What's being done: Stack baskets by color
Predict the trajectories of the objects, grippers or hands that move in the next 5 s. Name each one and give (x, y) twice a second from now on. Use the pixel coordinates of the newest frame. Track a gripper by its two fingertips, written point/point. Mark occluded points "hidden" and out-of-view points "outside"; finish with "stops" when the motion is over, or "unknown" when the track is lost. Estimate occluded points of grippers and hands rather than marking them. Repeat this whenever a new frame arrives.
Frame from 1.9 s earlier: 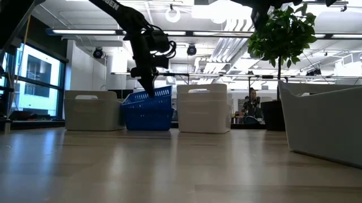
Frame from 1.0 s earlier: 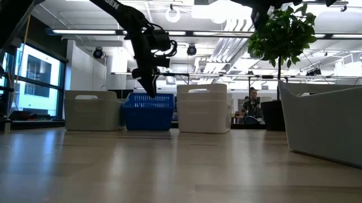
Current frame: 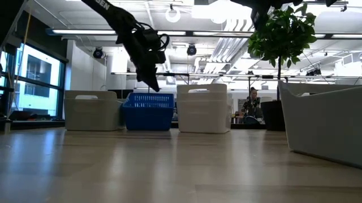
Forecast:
blue perforated basket: (148, 105) (148, 105) (149, 105) (148, 117) stops
robot's left gripper: (158, 89)/(158, 89) (158, 89)/(158, 89) (156, 92)/(156, 92) (157, 84)/(157, 84) (163, 36)/(163, 36) outside outside outside stops
robot's right gripper: outside outside outside outside (228, 2)/(228, 2) outside outside outside outside (225, 5)/(224, 12) (260, 40)/(247, 62)

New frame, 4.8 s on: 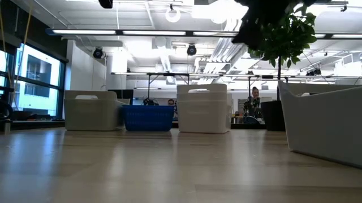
light grey basket with handles: (331, 124) (331, 124) (331, 124) (319, 93) (284, 67) (209, 74) (214, 99) (213, 108) (212, 111) (211, 114) (211, 114)
robot's right gripper: (238, 22)/(231, 42) (280, 64)/(261, 84) (293, 93)/(273, 104) (284, 104)/(282, 105) (232, 75)/(232, 75) (233, 91)/(233, 91) (246, 107)/(246, 107) (246, 108)/(246, 108) (239, 105)/(248, 109) (234, 100)/(251, 107) (236, 45)/(246, 56)

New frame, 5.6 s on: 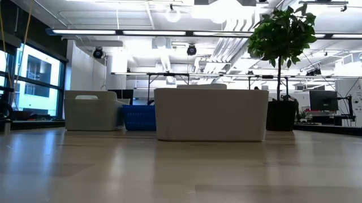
light grey basket with handles: (211, 114) (211, 114) (211, 114) (211, 114) (211, 105) (212, 96) (188, 62) (146, 29) (125, 31) (121, 38) (115, 48)
robot's left gripper: outside outside (155, 11)/(159, 1) (145, 90)/(159, 82) (149, 103)/(163, 96) (156, 99)/(157, 98) (148, 67)/(148, 67) (107, 27)/(107, 27) (94, 26)/(94, 26) stops

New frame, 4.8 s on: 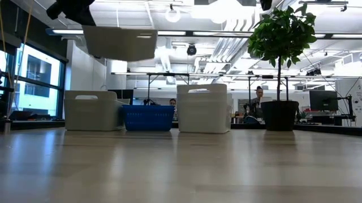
light grey basket with handles: (120, 43) (108, 54) (101, 60) (96, 65) (98, 72) (103, 78) (113, 76) (112, 64) (106, 68) (98, 69) (101, 71)
robot's left gripper: (95, 29)/(95, 29) (105, 27)/(105, 27) (114, 42)/(114, 42) (104, 48)/(104, 48) (108, 60)/(108, 60) (115, 65)/(115, 65) (113, 61)/(113, 61) (104, 52)/(104, 52) (98, 59)/(98, 59) (93, 62)/(93, 62) (95, 67)/(95, 67)
robot's right gripper: outside outside outside outside outside outside stops

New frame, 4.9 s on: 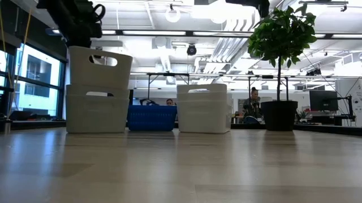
light grey basket with handles: (100, 69) (102, 76) (100, 80) (98, 85) (97, 89) (97, 89) (97, 89) (100, 79) (104, 69) (107, 59) (106, 62)
robot's left gripper: (94, 67)/(94, 67) (95, 66)/(95, 66) (92, 67)/(92, 67) (93, 68)/(93, 66) (98, 62)/(99, 59) (96, 64)/(95, 63) (89, 75)/(89, 76) (93, 73)/(93, 73) (105, 48)/(105, 48) (97, 55)/(97, 55) (92, 62)/(92, 62)

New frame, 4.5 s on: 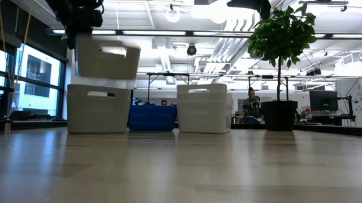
light grey basket with handles: (107, 59) (106, 62) (105, 66) (104, 66) (102, 66) (102, 67) (102, 69) (102, 71) (104, 76) (102, 89) (101, 91)
robot's left gripper: (97, 55)/(97, 55) (92, 62)/(92, 62) (94, 68)/(94, 68) (95, 71)/(95, 71) (96, 67)/(96, 67) (93, 72)/(93, 72) (96, 73)/(96, 73) (93, 74)/(93, 74) (94, 74)/(94, 74) (93, 74)/(94, 73) (100, 64)/(102, 58)

